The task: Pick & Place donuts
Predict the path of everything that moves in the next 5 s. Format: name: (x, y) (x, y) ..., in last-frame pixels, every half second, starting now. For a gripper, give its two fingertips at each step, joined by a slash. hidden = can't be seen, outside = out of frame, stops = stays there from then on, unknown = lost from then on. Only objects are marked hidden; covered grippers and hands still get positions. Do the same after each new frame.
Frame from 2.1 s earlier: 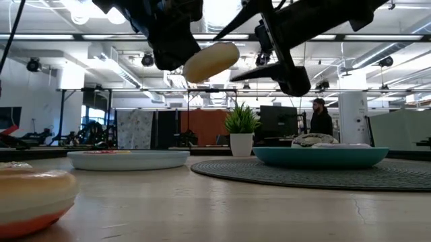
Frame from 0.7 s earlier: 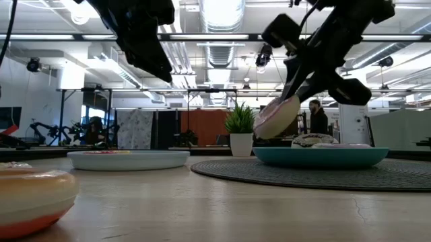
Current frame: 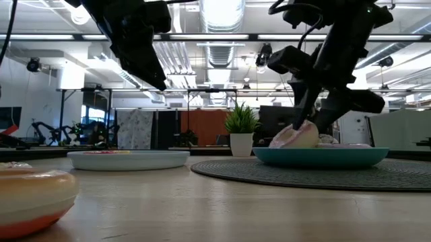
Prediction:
small blue-frosted donut: hidden hidden hidden hidden hidden hidden (135, 137) (137, 154) stops
robot's left gripper: (163, 85)/(163, 79) (124, 86)/(117, 81) outside outside outside (31, 121)/(31, 121) (143, 135)/(143, 135) (148, 138)/(147, 139) (116, 84)/(106, 79) (47, 84)/(24, 76) (29, 108)/outside
robot's right gripper: (296, 131)/(310, 137) (286, 88)/(298, 91) (256, 87)/(266, 91) (238, 92)/(249, 96) (237, 91)/(249, 94) (236, 71)/(248, 77) (242, 73)/(255, 78) (243, 73)/(256, 78) (223, 61)/(227, 72) (210, 84)/(208, 99) (237, 64)/(238, 80)

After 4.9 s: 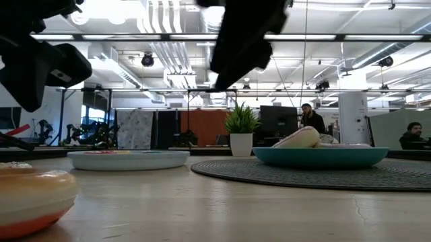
small white sprinkled donut: (11, 172) (11, 172) (58, 144) (131, 124) (169, 143) (162, 156) stops
small red-frosted donut: (24, 202) (24, 202) (24, 202) (24, 202) (24, 202) (24, 202) (24, 202) (24, 202) (24, 202) (46, 177) hidden
robot's left gripper: (26, 102)/outside (24, 157)/outside (11, 168)/(6, 168) (157, 114)/(157, 114) (167, 142)/(167, 142) (171, 104)/(172, 101) (123, 52)/(104, 44) (7, 66)/outside outside (26, 170)/(21, 171) outside
robot's right gripper: (212, 73)/(216, 89) (272, 58)/(269, 76) (286, 48)/(283, 67) (281, 25)/(284, 38) (280, 28)/(285, 39) (282, 32)/(286, 41) (289, 36)/(292, 46) (305, 53)/(306, 62) (308, 50)/(308, 59) (303, 43)/(303, 54) outside

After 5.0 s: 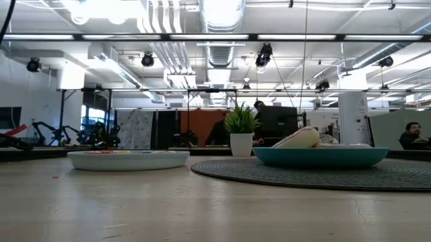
small red-frosted donut: hidden hidden (205, 0) (206, 3) (193, 38) (148, 114) (136, 143) (136, 155) stops
robot's left gripper: outside outside outside outside (166, 35)/(166, 31) (111, 13)/(112, 10) (105, 13)/(107, 11) (101, 23)/(102, 22) (102, 22)/(103, 16) (135, 16)/(135, 2) outside
robot's right gripper: outside outside outside outside (197, 31)/(197, 32) (147, 111)/(148, 112) (132, 138)/(140, 144) (148, 127)/(159, 130) (215, 93)/(221, 95) (297, 18)/(300, 26) outside

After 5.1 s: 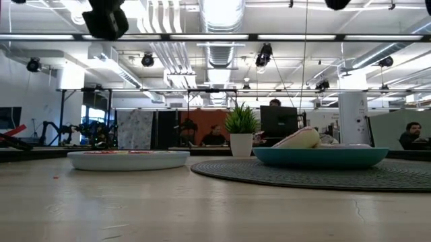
robot's left gripper: outside (132, 3)/outside (112, 23)/(106, 9) (103, 47)/(99, 36) (101, 58)/(96, 48) (103, 61)/(98, 51) (105, 61)/(101, 51) (110, 66)/(107, 57) (110, 66)/(107, 57) (112, 70)/(111, 61) (112, 70)/(112, 62)
robot's right gripper: outside outside outside (351, 24)/(346, 31) (353, 57)/(349, 63) (355, 65)/(350, 71) (356, 45)/(352, 52) (336, 58)/(334, 63) (330, 61)/(329, 65) stops

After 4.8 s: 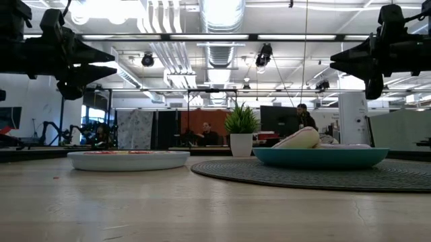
robot's left gripper: (112, 70)/(112, 62) (112, 70)/(111, 61) (112, 69)/(111, 62) (105, 65)/(98, 60) stops
robot's right gripper: (330, 61)/(329, 65) (329, 61)/(329, 66) (329, 61)/(329, 66) (329, 62)/(329, 66) (329, 61)/(329, 66) (329, 62)/(329, 66) (332, 53)/(331, 58) (349, 52)/(345, 55) (349, 55)/(343, 58) stops

